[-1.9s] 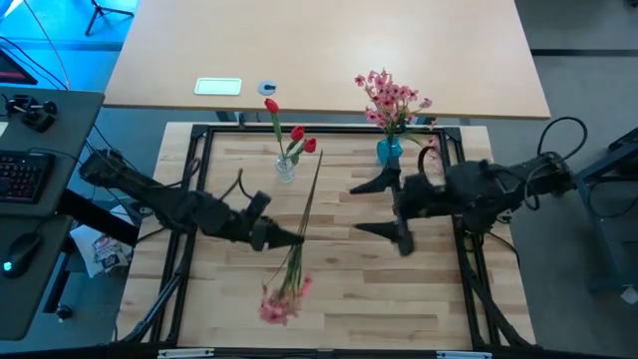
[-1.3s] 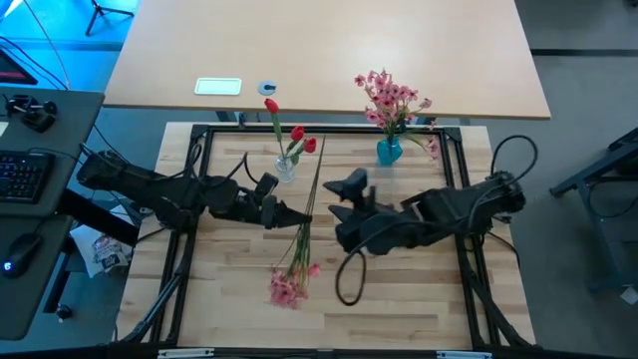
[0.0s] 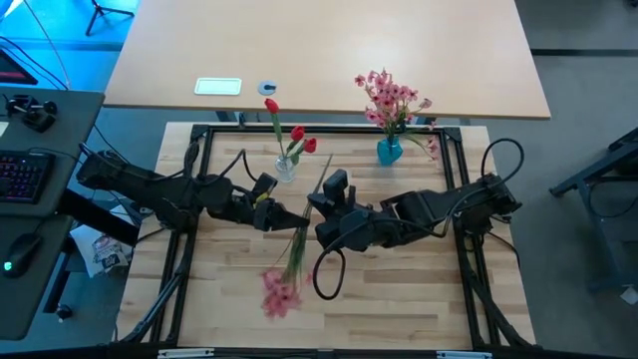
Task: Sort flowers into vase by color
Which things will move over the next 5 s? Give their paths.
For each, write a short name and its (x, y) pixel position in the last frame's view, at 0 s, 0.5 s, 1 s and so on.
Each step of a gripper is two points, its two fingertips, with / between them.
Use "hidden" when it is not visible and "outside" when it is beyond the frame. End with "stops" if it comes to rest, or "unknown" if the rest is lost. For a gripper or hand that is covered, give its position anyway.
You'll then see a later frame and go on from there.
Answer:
pink flower bunch: (295, 260) (297, 226) (318, 201) (350, 183) (350, 163) (430, 122) (511, 89) (497, 85) (482, 82) (488, 78) (473, 72)
robot's left gripper: (311, 222)/(311, 222) (291, 190)/(288, 191) (260, 176)/(261, 182) (278, 211)/(277, 216) (275, 211)/(272, 215) (273, 190)/(272, 193) (268, 176)/(269, 178) (270, 178)/(270, 181) (263, 173)/(263, 176) (258, 165)/(258, 169) (256, 161)/(257, 164)
robot's right gripper: (309, 198)/(309, 197) (319, 192)/(319, 192) (380, 165)/(380, 165) (389, 207)/(389, 207) (347, 189)/(347, 189) (397, 171)/(397, 171) (449, 104)/(449, 104) (452, 97)/(452, 97) (447, 102)/(447, 102) stops

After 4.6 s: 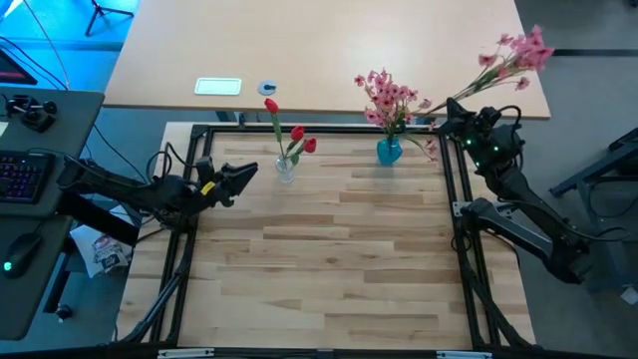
pink flower bunch: (489, 78) (468, 70) (447, 62) (432, 60) (424, 65) (417, 70) (412, 74) (409, 78) (413, 100) (415, 105) (418, 110)
robot's right gripper: (448, 98)/(448, 98) (439, 97)/(439, 97) (424, 86)/(424, 86) (410, 96)/(410, 96) (410, 105)/(410, 105) (400, 108)/(400, 108) (401, 108)/(401, 108) (397, 113)/(398, 112) (398, 121)/(403, 115) (400, 129)/(406, 123) (407, 132)/(413, 126)

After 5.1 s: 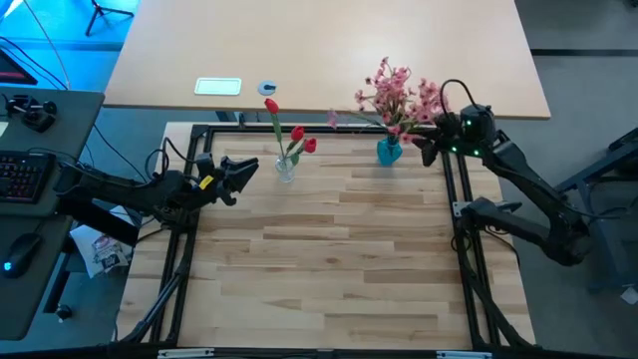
robot's left gripper: (258, 161)/(259, 165) (258, 160)/(259, 165) (261, 164)/(262, 170) (264, 188)/(264, 188) (251, 191)/(251, 191) (250, 197)/(250, 197) stops
robot's right gripper: (410, 138)/(416, 132) (420, 149)/(426, 142) (420, 169)/(422, 166) (406, 167)/(406, 167) (382, 165)/(382, 165) (374, 168)/(374, 168) (368, 199)/(368, 199) (408, 197)/(408, 197) (407, 206)/(407, 206) (399, 204)/(399, 204) (396, 205)/(396, 205)

